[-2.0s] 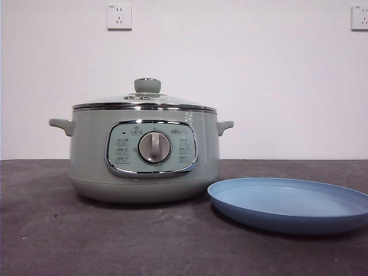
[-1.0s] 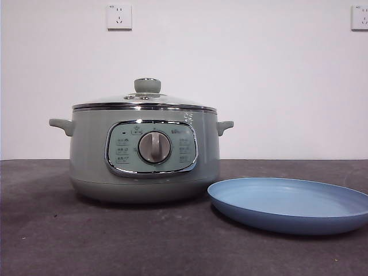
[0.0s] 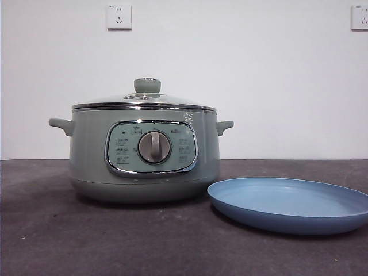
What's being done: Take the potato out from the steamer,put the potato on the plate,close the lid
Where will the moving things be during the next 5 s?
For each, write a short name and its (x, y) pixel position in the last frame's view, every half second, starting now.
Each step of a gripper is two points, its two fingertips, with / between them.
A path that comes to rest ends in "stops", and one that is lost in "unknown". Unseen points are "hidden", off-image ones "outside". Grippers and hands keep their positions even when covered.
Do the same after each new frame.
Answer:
glass lid with knob: (145, 100) (145, 100) (145, 100) (145, 100) (145, 100) (145, 100) (145, 100) (144, 96) (124, 45) (82, 5) hidden
left gripper: outside outside (117, 34)/(148, 10) (130, 64)/(161, 48) (137, 91)/(168, 81) (137, 93)/(166, 87) (142, 92)/(162, 88) (140, 87)/(159, 82) (119, 28)/(140, 24) outside outside
right gripper: outside outside outside outside outside outside outside outside (311, 0)/(336, 16) (205, 9)/(245, 41) (133, 66)/(182, 93)

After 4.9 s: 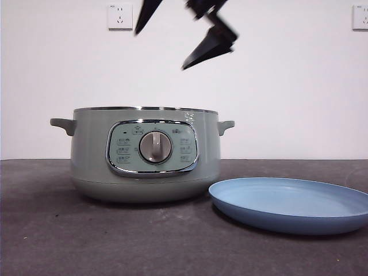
glass lid with knob: hidden hidden hidden hidden hidden (76, 0) (106, 30) (140, 91) (145, 100) stops
orange-brown potato: hidden hidden hidden (204, 18) (277, 87) (294, 178) (299, 190) stops
left gripper: outside outside outside outside outside outside outside (137, 81)/(158, 78) (143, 91)/(163, 89) (137, 90)/(169, 82) outside
right gripper: (136, 34)/(183, 69) (131, 117)/(184, 126) (153, 64)/(197, 71) (184, 10)/(222, 13) (255, 81)/(298, 75) (272, 171)/(313, 167) (274, 164)/(322, 166) (277, 74)/(334, 88) (290, 48)/(348, 64) (291, 52)/(349, 69) (294, 48)/(343, 75)

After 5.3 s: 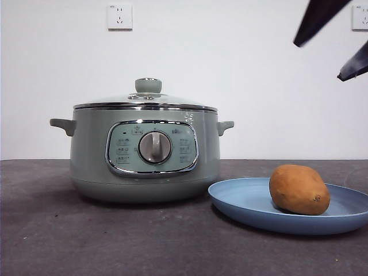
right gripper: (296, 45)/(339, 79) (321, 65)/(367, 95) (321, 65)/(367, 95) (321, 65)/(367, 95) (321, 65)/(367, 95) (321, 65)/(367, 95) (321, 65)/(367, 95) (321, 65)/(367, 95) (321, 65)/(367, 95) (321, 65)/(367, 95) (342, 40)/(367, 72)

